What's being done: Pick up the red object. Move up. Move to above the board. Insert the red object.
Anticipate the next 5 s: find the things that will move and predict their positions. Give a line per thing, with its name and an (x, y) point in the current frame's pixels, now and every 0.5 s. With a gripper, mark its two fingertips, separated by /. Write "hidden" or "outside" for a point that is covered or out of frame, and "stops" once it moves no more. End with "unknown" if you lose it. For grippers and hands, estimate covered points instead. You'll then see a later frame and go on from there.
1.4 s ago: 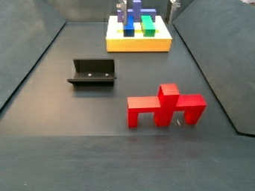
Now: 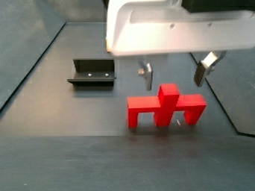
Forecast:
red three-legged block: (166, 106) (167, 106) (168, 106) (170, 107) (168, 105) (171, 104) (181, 70) (191, 36) (198, 15) hidden hidden
gripper: (147, 86)/(193, 83) (150, 93)/(192, 89) (150, 95)/(191, 92) (162, 95)/(181, 93) (160, 93)/(178, 92) (164, 93)/(183, 91) (164, 86)/(183, 85) (176, 39)/(201, 38) outside outside outside

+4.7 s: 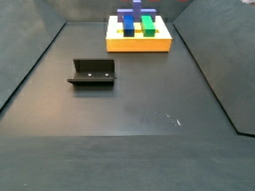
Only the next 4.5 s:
red three-legged block: hidden hidden hidden (141, 1) (140, 5) (139, 10) (139, 13) (140, 16) (140, 18) (138, 21)
gripper: outside outside outside outside outside outside outside (133, 3)/(144, 3) (133, 7)/(144, 6) (132, 8)/(142, 8)

